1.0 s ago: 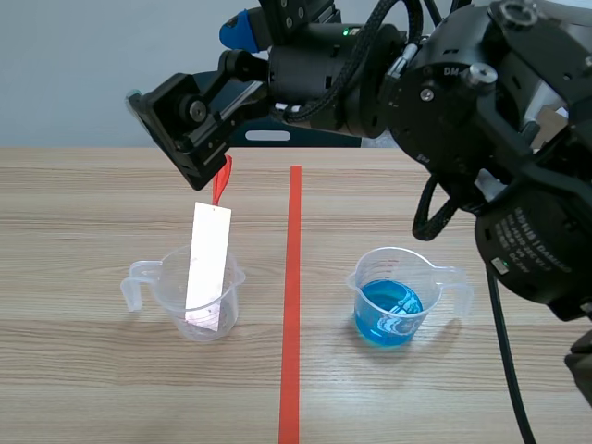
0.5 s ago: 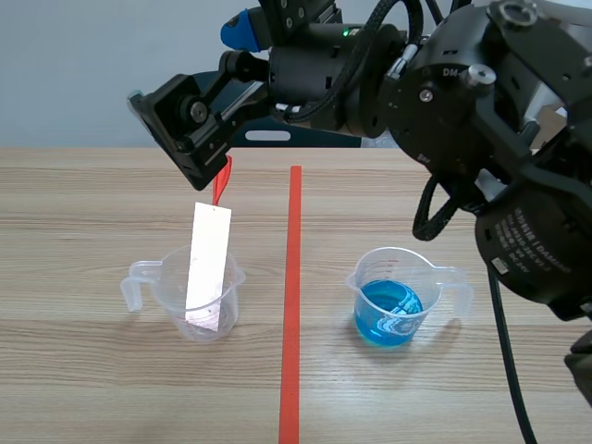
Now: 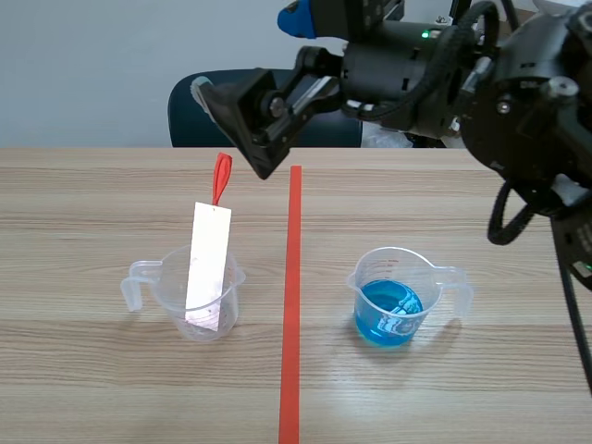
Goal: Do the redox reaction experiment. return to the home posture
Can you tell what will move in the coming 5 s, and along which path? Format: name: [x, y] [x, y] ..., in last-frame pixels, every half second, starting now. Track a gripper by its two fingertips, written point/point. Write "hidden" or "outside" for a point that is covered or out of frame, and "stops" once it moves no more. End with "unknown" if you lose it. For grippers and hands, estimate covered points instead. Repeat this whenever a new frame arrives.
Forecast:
robot's left gripper: outside outside/[70, 442] [14, 271]/[104, 331] [37, 215]/[119, 296] [50, 198]/[133, 279] [59, 191]/[139, 276] stops
robot's right gripper: [207, 79]/[286, 16] [388, 137]/[456, 70] [527, 169]/outside [590, 165]/outside outside [578, 266]/outside [533, 277]/outside [504, 307]/[539, 154] [498, 313]/[536, 170] [501, 299]/[570, 173] [511, 293]/outside

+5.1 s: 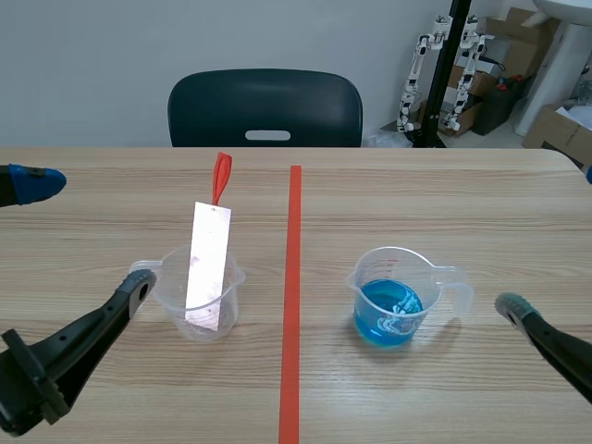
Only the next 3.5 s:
robot's right gripper: [510, 291]/outside [492, 301]/[578, 180] stops

